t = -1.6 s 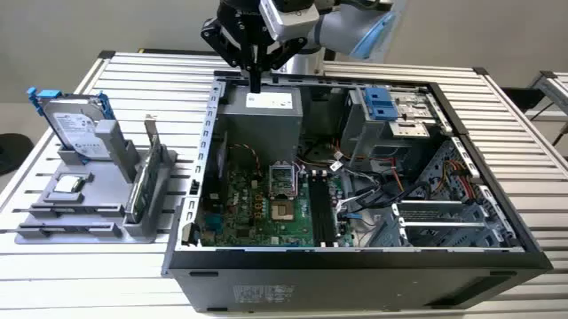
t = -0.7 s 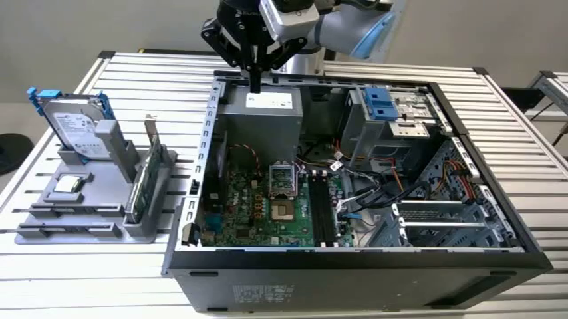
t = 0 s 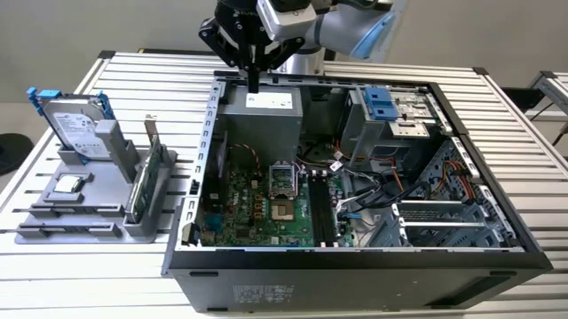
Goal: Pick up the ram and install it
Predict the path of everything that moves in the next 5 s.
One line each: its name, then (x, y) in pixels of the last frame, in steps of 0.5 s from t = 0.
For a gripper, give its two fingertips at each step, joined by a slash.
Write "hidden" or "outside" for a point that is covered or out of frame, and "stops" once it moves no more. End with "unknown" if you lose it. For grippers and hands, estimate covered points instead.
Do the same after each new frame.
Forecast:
gripper: (254, 89)/(254, 89) (250, 89)/(250, 89) (246, 89)/(246, 89) (243, 89)/(243, 89) (241, 89)/(241, 89) (238, 89)/(238, 89) (235, 89)/(235, 89) (232, 88)/(232, 88) (229, 88)/(229, 88) (227, 88)/(227, 88) (224, 88)/(224, 88)

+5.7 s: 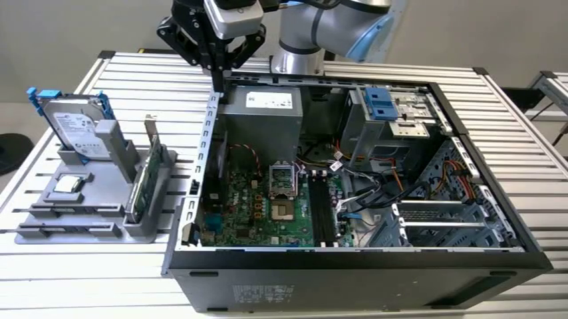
gripper: (220, 88)/(220, 88) (218, 88)/(218, 88) (215, 88)/(215, 88) (213, 88)/(213, 88) (210, 88)/(210, 88) (207, 88)/(207, 88) (204, 88)/(204, 88) (201, 88)/(201, 88) (198, 88)/(198, 88) (195, 87)/(195, 87) (191, 87)/(191, 87)

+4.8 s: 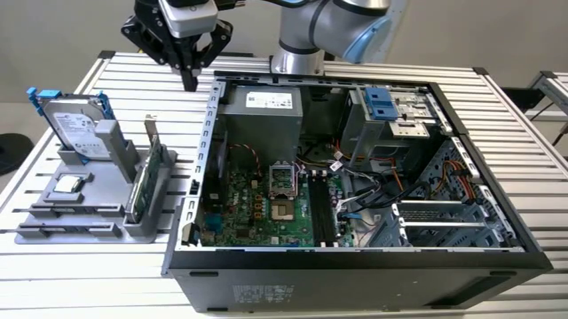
gripper: (193, 87)/(193, 87) (189, 87)/(189, 87) (187, 87)/(187, 87) (184, 87)/(184, 87) (181, 87)/(181, 87) (178, 87)/(178, 87) (175, 87)/(175, 87) (172, 87)/(172, 87) (169, 87)/(169, 87) (166, 87)/(166, 87) (163, 87)/(163, 87)

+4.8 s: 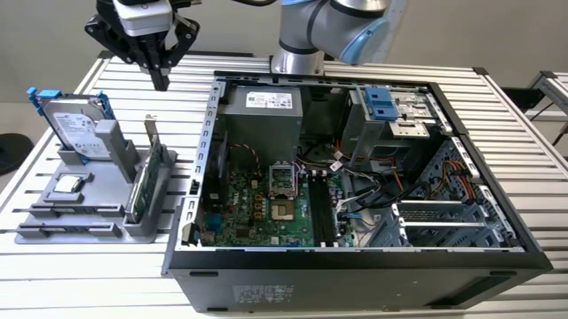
gripper: (164, 87)/(164, 87) (161, 87)/(161, 87) (157, 87)/(157, 87) (153, 86)/(153, 86) (147, 86)/(147, 86) (143, 86)/(143, 86) (139, 86)/(139, 86) (136, 86)/(136, 86) (133, 86)/(133, 86) (129, 86)/(129, 86) (126, 86)/(126, 86)

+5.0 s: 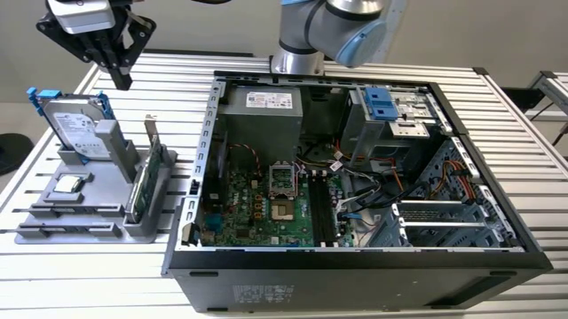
gripper: (126, 86)/(126, 86) (123, 86)/(123, 86) (119, 86)/(119, 86) (116, 86)/(116, 86) (113, 86)/(113, 86) (110, 85)/(110, 85) (107, 85)/(107, 85) (104, 85)/(104, 85) (101, 85)/(101, 85) (97, 85)/(97, 85) (94, 85)/(94, 85)

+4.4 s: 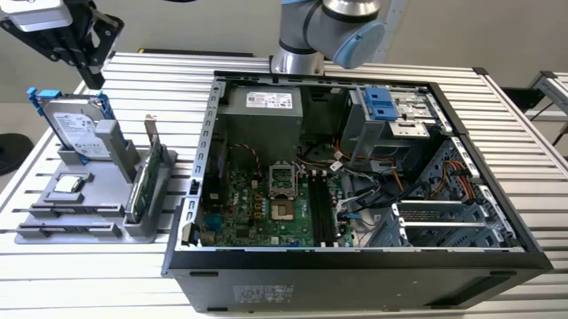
gripper: (98, 85)/(98, 85) (95, 85)/(95, 85) (92, 85)/(92, 85) (89, 85)/(89, 85) (86, 85)/(86, 85) (83, 85)/(83, 85) (80, 85)/(80, 85) (77, 85)/(77, 85) (74, 85)/(74, 85) (71, 85)/(71, 85) (68, 84)/(68, 84)

